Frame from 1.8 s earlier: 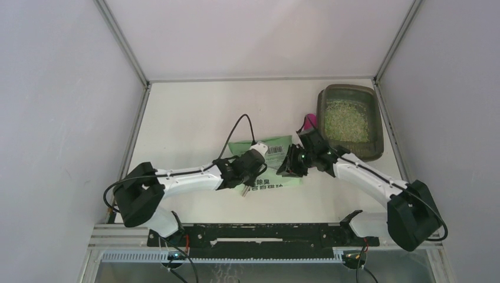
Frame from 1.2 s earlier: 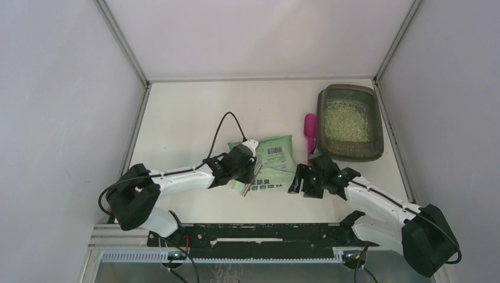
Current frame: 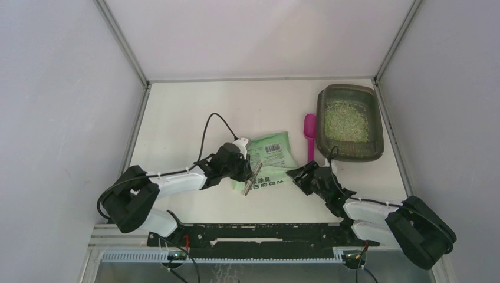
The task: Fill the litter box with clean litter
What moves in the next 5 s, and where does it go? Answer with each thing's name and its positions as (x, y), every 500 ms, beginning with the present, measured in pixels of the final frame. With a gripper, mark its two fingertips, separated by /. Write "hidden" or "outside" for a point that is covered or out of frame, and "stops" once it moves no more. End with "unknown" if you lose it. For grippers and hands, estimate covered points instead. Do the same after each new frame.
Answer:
green litter bag: (265, 162) (265, 162) (268, 166) (265, 160) (263, 152) (260, 141) (258, 137) (255, 133) stops
long metal bag clip: (252, 179) (252, 179) (241, 181) (231, 173) (227, 169) (229, 170) (232, 173) (236, 177) (239, 173) (242, 165) (246, 161)
robot's left gripper: (249, 174)/(253, 175) (250, 174)/(253, 175) (236, 175)/(239, 175) (226, 176)/(229, 176) (216, 168)/(219, 167) (223, 170)/(224, 169) (226, 168)/(226, 166) (230, 177)/(231, 174) (234, 165)/(235, 163) (237, 161)/(238, 160) (240, 161)/(241, 159)
robot's right gripper: (288, 173)/(294, 181) (278, 170)/(279, 172) (284, 172)/(284, 172) (283, 160)/(283, 160) (277, 150)/(277, 150) (274, 139)/(274, 139) (270, 136)/(270, 136) (266, 129)/(266, 129) stops

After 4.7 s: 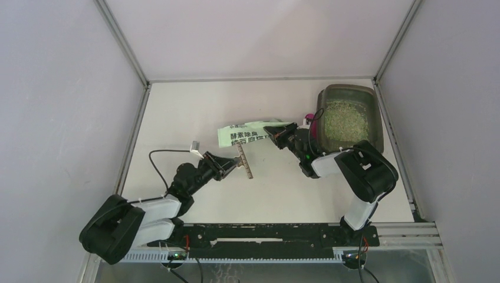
green litter bag: (255, 133) (254, 133) (254, 133) (254, 134) (254, 134) (254, 135) (252, 136) (249, 139) (245, 142) stops
long metal bag clip: (244, 161) (247, 162) (251, 163) (255, 164) (255, 164) (255, 163) (255, 167) (254, 177) (253, 187) stops
robot's left gripper: (238, 161)/(239, 159) (241, 159)/(242, 157) (246, 161)/(246, 160) (250, 165)/(251, 163) (251, 163)/(251, 161) (251, 164)/(252, 162) (250, 163)/(251, 161) (249, 179)/(250, 177) (250, 187)/(252, 186) (247, 190)/(248, 188) (245, 189)/(247, 188)
robot's right gripper: (265, 127)/(265, 127) (265, 127)/(265, 127) (265, 128)/(265, 128) (264, 128)/(264, 128) (265, 129)/(265, 129) (264, 128)/(264, 128) (262, 128)/(262, 128) (261, 133)/(261, 133) (258, 141)/(258, 141) (262, 163)/(266, 168) (262, 177)/(265, 179)

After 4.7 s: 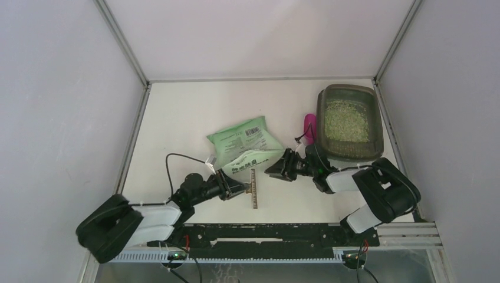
long metal bag clip: (253, 188) (250, 192) (251, 190) (249, 189) (247, 188) (247, 186) (246, 185) (247, 183) (247, 182) (244, 180) (241, 181)
robot's left gripper: (248, 187)/(249, 186) (244, 191)/(246, 189) (245, 189)/(246, 188) (244, 189)/(247, 187) (243, 187)/(245, 185) (242, 183)/(242, 181) (242, 184)/(242, 182) (242, 185)/(242, 183) (242, 184)/(242, 184) (240, 182)/(240, 182) (236, 183)/(236, 183)
robot's right gripper: (265, 171)/(269, 174) (255, 180)/(258, 181) (249, 183)/(252, 185) (245, 183)/(245, 183) (243, 180)/(243, 180) (242, 176)/(242, 176) (243, 176)/(243, 176) (244, 175)/(244, 175) (244, 175)/(244, 176) (246, 175)/(247, 178) (268, 174)/(268, 174)

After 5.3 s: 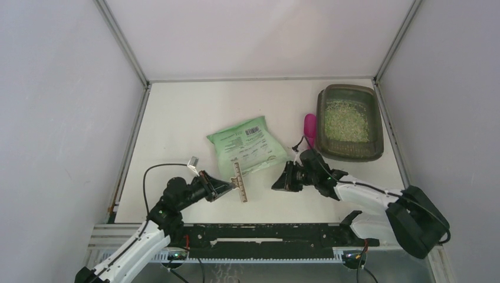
green litter bag: (247, 149) (246, 146) (245, 145) (245, 145) (245, 145) (245, 145) (245, 145) (244, 145) (243, 143) (243, 138) (242, 137)
long metal bag clip: (239, 182) (236, 179) (231, 179) (232, 172) (228, 167) (225, 166) (224, 165) (222, 163) (218, 162) (213, 166) (210, 167)
robot's left gripper: (234, 185)/(234, 185) (230, 182)/(230, 182) (226, 183)/(226, 183) (227, 174)/(227, 174) (223, 169)/(223, 169) (221, 168)/(221, 168) (219, 167)/(219, 167) (219, 166)/(219, 166) (214, 165)/(214, 165) (207, 172)/(207, 172) (201, 163)/(201, 163)
robot's right gripper: (273, 187)/(274, 187) (257, 166)/(261, 166) (251, 155)/(255, 156) (252, 154)/(257, 156) (251, 156)/(258, 158) (255, 168)/(265, 172) (252, 160)/(260, 167) (248, 155)/(252, 162) (252, 156)/(252, 156) (250, 143)/(250, 143) (249, 144)/(249, 144)

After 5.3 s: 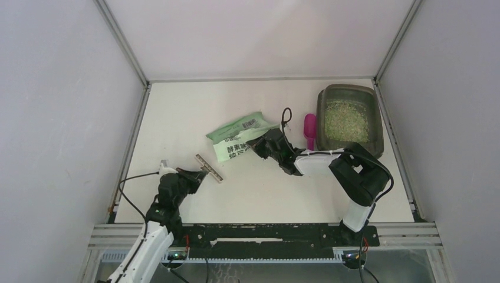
green litter bag: (242, 136) (241, 136) (240, 136) (239, 137) (238, 137) (237, 139) (236, 142) (234, 144) (232, 146) stops
long metal bag clip: (208, 168) (207, 157) (207, 156) (206, 159) (203, 156) (201, 156) (199, 158) (201, 161) stops
robot's left gripper: (205, 172)/(205, 172) (204, 163)/(204, 163) (204, 162)/(204, 162) (203, 163)/(203, 163) (200, 161)/(200, 161) (197, 161)/(198, 161) (196, 164)/(196, 162) stops
robot's right gripper: (248, 142)/(248, 142) (246, 143)/(246, 143) (245, 143)/(245, 143) (243, 145)/(243, 145) (242, 145)/(242, 145) (240, 149)/(240, 149) (240, 156)/(240, 156) (239, 157)/(239, 157) (237, 159)/(237, 159) (230, 164)/(237, 170) (235, 170)/(243, 172)

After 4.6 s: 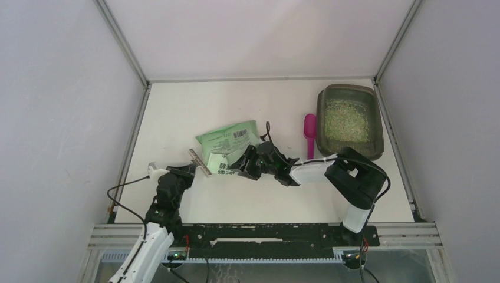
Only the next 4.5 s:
long metal bag clip: (199, 163) (199, 163) (201, 174) (222, 164) (269, 183) (291, 191) stops
robot's left gripper: (194, 166)/(194, 164) (193, 166)/(194, 165) (192, 175)/(194, 174) (213, 163)/(215, 163) (271, 178)/(273, 179) (289, 184)/(297, 189) (257, 155)/(276, 163) (218, 172)/(238, 173) (209, 174)/(229, 172) (203, 177)/(223, 172)
robot's right gripper: (230, 168)/(238, 173) (241, 161)/(250, 162) (251, 166)/(259, 165) (258, 166)/(266, 164) (302, 159)/(313, 162) (302, 164)/(313, 168) (288, 151)/(298, 157) (255, 150)/(265, 158) (249, 158)/(260, 164) (255, 152)/(267, 159)

